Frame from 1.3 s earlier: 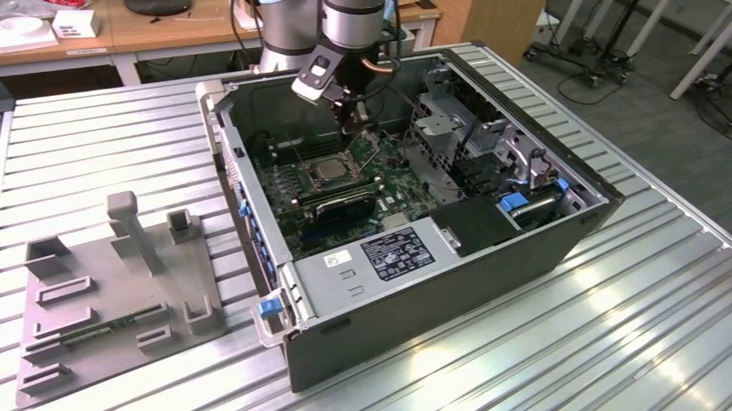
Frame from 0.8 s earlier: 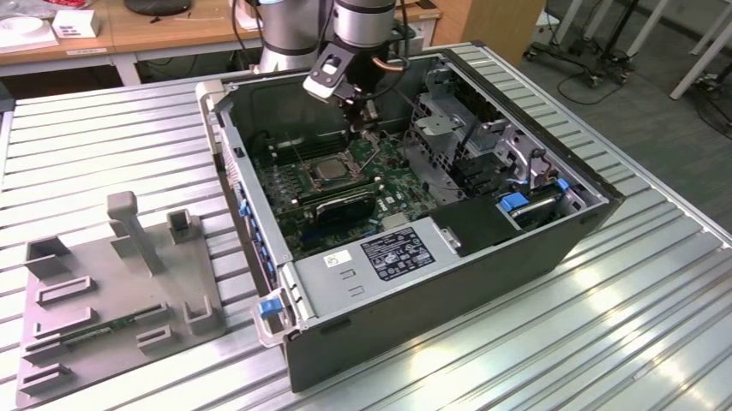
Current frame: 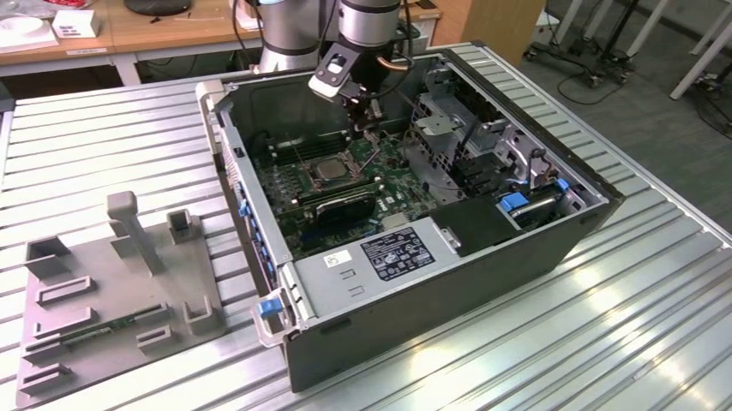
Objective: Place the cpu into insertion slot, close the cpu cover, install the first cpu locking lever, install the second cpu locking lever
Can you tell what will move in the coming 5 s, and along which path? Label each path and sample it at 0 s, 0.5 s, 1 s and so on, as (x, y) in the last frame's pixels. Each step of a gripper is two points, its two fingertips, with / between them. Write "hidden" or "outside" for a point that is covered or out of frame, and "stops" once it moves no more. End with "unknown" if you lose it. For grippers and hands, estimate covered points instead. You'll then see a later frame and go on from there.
gripper: (359, 140)/(358, 140) (359, 140)/(358, 140) (359, 138)/(359, 138) (359, 138)/(359, 137) (361, 137)/(361, 137) (366, 136)/(366, 136) (372, 135)/(371, 134) (376, 133)/(376, 133) (381, 132)/(381, 132) stops

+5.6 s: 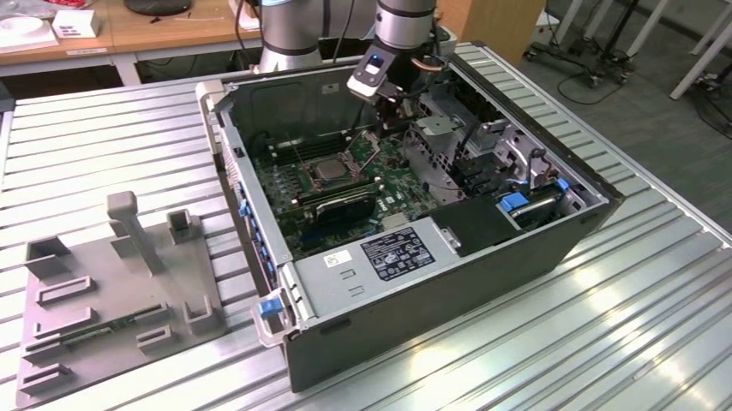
gripper: (385, 137)/(385, 136) (385, 140)/(385, 140) (385, 140)/(385, 140) (384, 140)/(384, 140) (384, 141)/(384, 140) (382, 142)/(382, 142) (382, 142)/(382, 142) (381, 142)/(380, 142) (376, 144)/(375, 144) (370, 145)/(370, 145) (366, 147)/(365, 146)

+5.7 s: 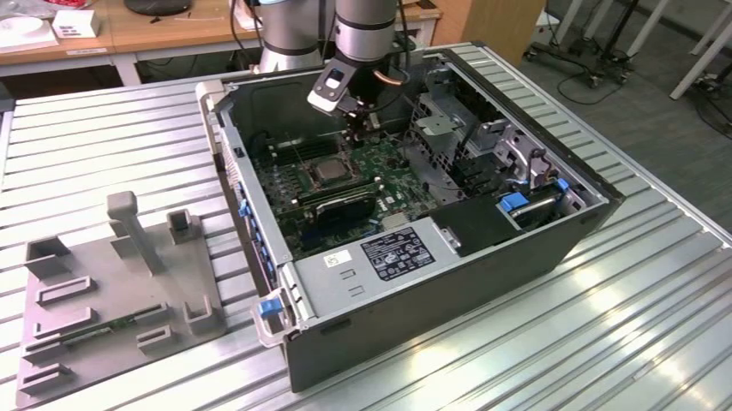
metal CPU socket cover: (344, 152) (330, 168) stops
gripper: (359, 149)/(359, 148) (357, 149)/(357, 149) (357, 149)/(357, 149) (355, 150)/(355, 150) (355, 150)/(355, 150) (351, 152)/(351, 152) (344, 155)/(344, 155) (339, 158)/(339, 158) (334, 162)/(334, 161) stops

